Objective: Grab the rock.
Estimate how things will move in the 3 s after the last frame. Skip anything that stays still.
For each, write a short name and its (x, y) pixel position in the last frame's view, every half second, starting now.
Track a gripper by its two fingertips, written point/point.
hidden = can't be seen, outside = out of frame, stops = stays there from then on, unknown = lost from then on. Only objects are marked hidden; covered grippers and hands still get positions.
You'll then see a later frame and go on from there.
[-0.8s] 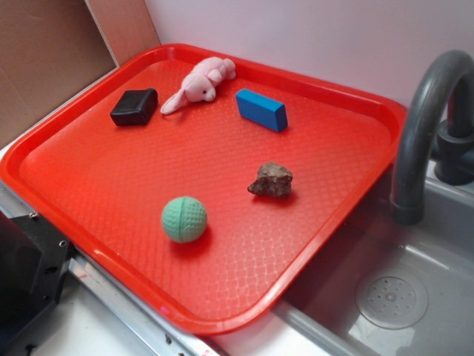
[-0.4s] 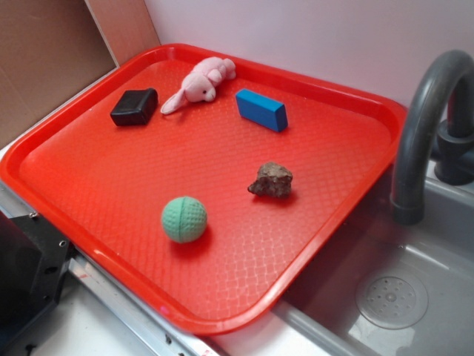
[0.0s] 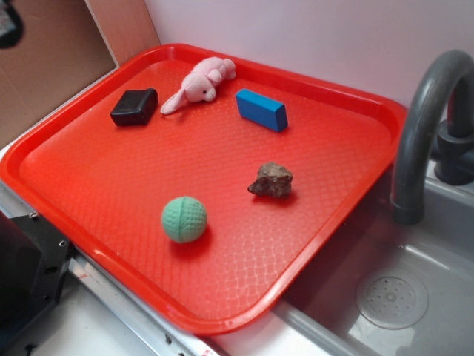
robot's right gripper: (4, 6)/(25, 33) (146, 35)/(140, 77) (254, 90)/(234, 133) (291, 138)/(267, 177) (300, 167)/(274, 207) (297, 181)/(279, 213) (286, 181)/(275, 206)

